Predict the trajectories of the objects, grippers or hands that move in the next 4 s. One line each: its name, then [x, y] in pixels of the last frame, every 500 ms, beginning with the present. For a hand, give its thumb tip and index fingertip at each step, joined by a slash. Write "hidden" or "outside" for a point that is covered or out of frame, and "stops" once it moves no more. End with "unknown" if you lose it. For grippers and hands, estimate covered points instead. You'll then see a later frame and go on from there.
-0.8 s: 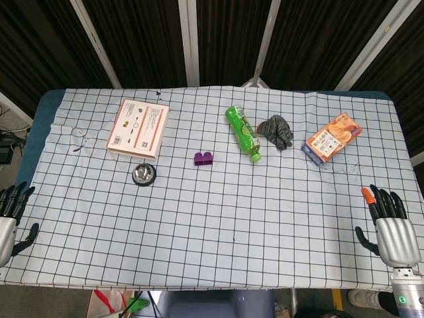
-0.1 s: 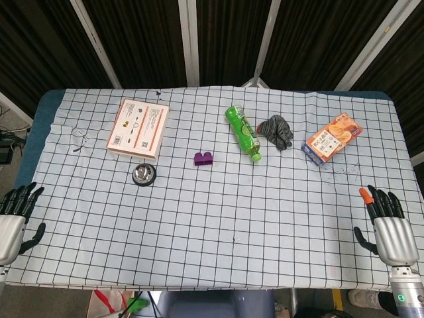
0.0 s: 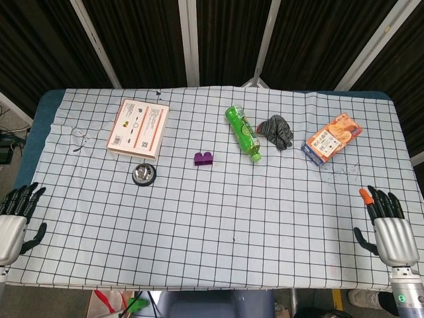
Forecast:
left robot hand: [44, 224]/[45, 188] [64, 204]/[78, 176] [106, 185]/[120, 160] [132, 179]/[147, 157] [150, 175]/[160, 159] [152, 182]/[164, 164] [153, 182]/[166, 163] [128, 186]/[143, 162] [64, 204]/[75, 173]
right robot hand: [356, 229]/[362, 190] [354, 230]/[358, 191] [356, 230]/[361, 191] [359, 229]/[366, 190] [362, 228]/[370, 189] [364, 229]/[372, 189] [364, 228]/[372, 189] [362, 229]/[370, 190] [361, 230]/[368, 191]

